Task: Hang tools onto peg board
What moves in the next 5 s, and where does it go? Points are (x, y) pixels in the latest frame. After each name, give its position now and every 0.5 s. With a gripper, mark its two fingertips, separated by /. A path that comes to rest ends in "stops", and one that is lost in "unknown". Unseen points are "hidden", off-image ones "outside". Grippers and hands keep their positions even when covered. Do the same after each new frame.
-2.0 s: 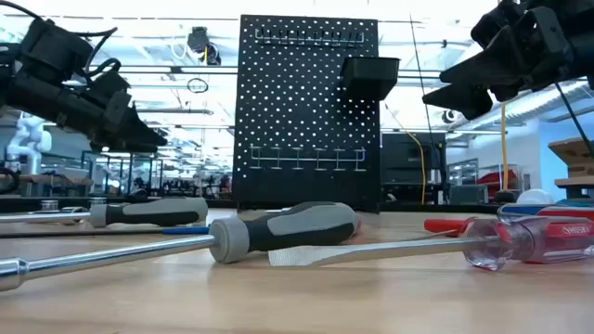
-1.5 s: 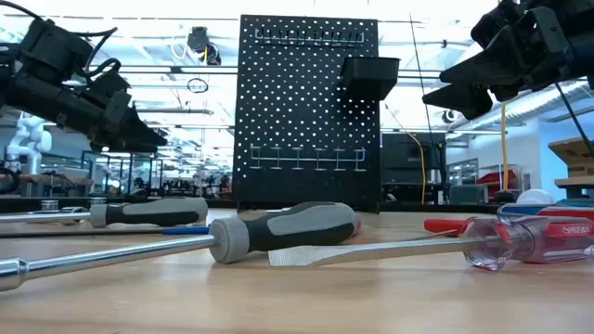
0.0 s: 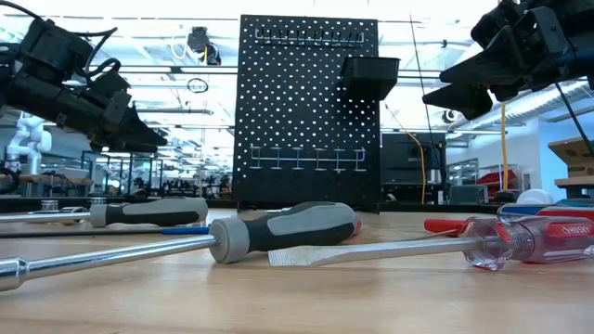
robot's left gripper: (157, 151)/(165, 144) (157, 151)/(165, 144) (157, 151)/(165, 144) (157, 151)/(165, 144) (157, 153)/(168, 133) (170, 102)/(175, 76) (169, 60)/(176, 38) (199, 62)/(199, 39) (210, 56)/(218, 30) (205, 56)/(215, 27) (204, 58)/(214, 29)
robot's right gripper: (441, 76)/(424, 98) (441, 76)/(424, 98) (427, 19)/(414, 48) outside/(374, 18) outside outside (461, 21)/(480, 74) (567, 8)/outside outside outside outside

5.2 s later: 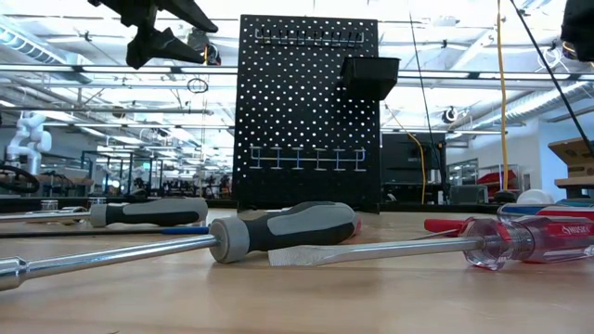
black-handled screwdriver: hidden hidden hidden hidden hidden (440, 0) (351, 2) (305, 6) (304, 6) (292, 5) (290, 4)
clear red flathead screwdriver: (445, 244) (437, 247) (429, 249) (425, 255) (432, 266) stops
large clear red screwdriver: (574, 221) (568, 223) (562, 225) (552, 228) (536, 230) stops
robot's left gripper: (205, 60)/(216, 32) (204, 60)/(215, 30) (203, 61)/(213, 31) (202, 63)/(211, 33) (203, 61)/(211, 31) outside outside (293, 7)/outside outside outside outside
robot's right gripper: outside outside outside outside outside outside outside (302, 7)/(303, 10) (301, 10)/(302, 12) (311, 5)/(319, 28) outside

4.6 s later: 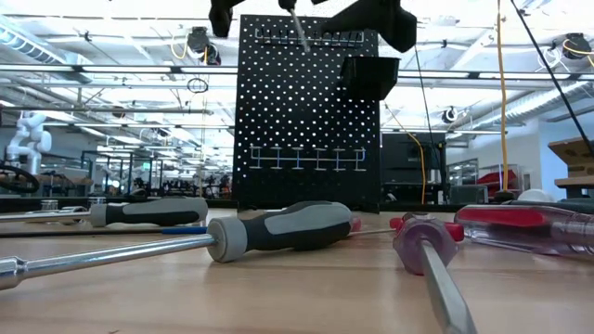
black-handled screwdriver: (290, 5) (291, 4) (292, 3) (299, 3) (333, 7) (397, 44) (449, 92) (423, 72) (361, 83) (333, 93) (334, 105)
robot's left gripper: outside outside outside outside (271, 12)/outside (234, 28)/outside (238, 46)/(249, 5) (239, 55)/(253, 16) (238, 62)/(254, 27) (228, 85)/(246, 62) (224, 92)/(242, 72)
robot's right gripper: outside/(324, 27) outside outside outside outside (387, 36)/(389, 36) (457, 81)/(460, 85) (412, 46)/(415, 48) (346, 81)/(349, 78) (326, 86)/(330, 84) (330, 102)/(333, 99)

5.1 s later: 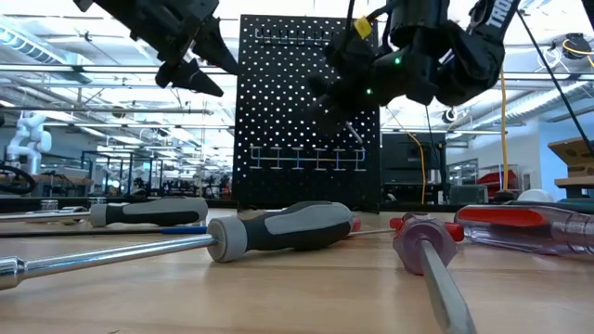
black-handled screwdriver: (335, 108) (335, 118) (327, 107) (322, 103) (321, 102) (316, 105) (306, 89) (290, 90) (288, 97) (288, 104) (288, 106)
robot's left gripper: (223, 94)/(240, 74) (216, 102)/(233, 85) (211, 108)/(227, 92) (205, 114)/(220, 98) (195, 125)/(210, 114) (194, 124)/(210, 115) (215, 109)/(229, 89) (251, 52)/(259, 26) (263, 56)/(261, 41) (274, 74)/(272, 65) (281, 84)/(282, 81)
robot's right gripper: (327, 105)/(331, 102) (331, 114)/(335, 112) (320, 100)/(324, 97) (316, 99)/(319, 95) (315, 100)/(318, 96) (311, 102)/(314, 98) (301, 88)/(304, 83) (282, 86)/(285, 82) (282, 96)/(284, 93) (281, 100)/(283, 97) (281, 105)/(284, 102)

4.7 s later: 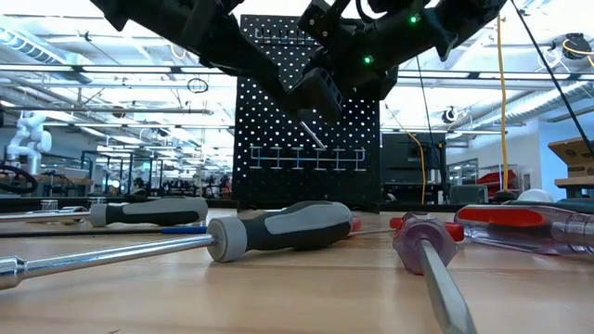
black-handled screwdriver: (288, 106) (288, 106) (289, 107) (290, 105) (290, 105) (265, 87) (284, 70) (317, 87) (330, 106) (333, 107) (337, 105)
robot's left gripper: (278, 78)/(276, 72) (281, 83)/(282, 81) (281, 83)/(282, 81) (281, 83)/(282, 81) (281, 82)/(283, 80) (251, 66)/(255, 58) (276, 53)/(280, 43) (313, 67)/(316, 60) (326, 85)/(331, 82) (326, 86)/(330, 84) (335, 87)/(339, 85)
robot's right gripper: (281, 104)/(283, 101) (282, 107)/(284, 104) (282, 105)/(284, 102) (282, 102)/(284, 99) (283, 109)/(289, 102) (357, 126)/(367, 125) (408, 116)/(421, 128) stops

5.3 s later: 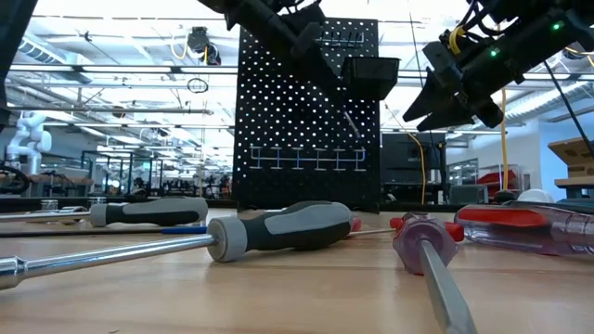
black-handled screwdriver: (337, 98) (343, 111) (342, 115) (341, 115) (344, 122) (345, 126) (343, 124) (343, 124) (345, 128) (347, 135) (346, 141)
robot's left gripper: (331, 82)/(335, 80) (345, 91)/(348, 88) (340, 97)/(342, 95) (340, 97)/(343, 95) (344, 102)/(346, 100) (343, 110)/(345, 109) (343, 101)/(344, 100) (341, 105)/(342, 104) (344, 111)/(345, 111) (347, 106)/(351, 108) (340, 114)/(342, 114)

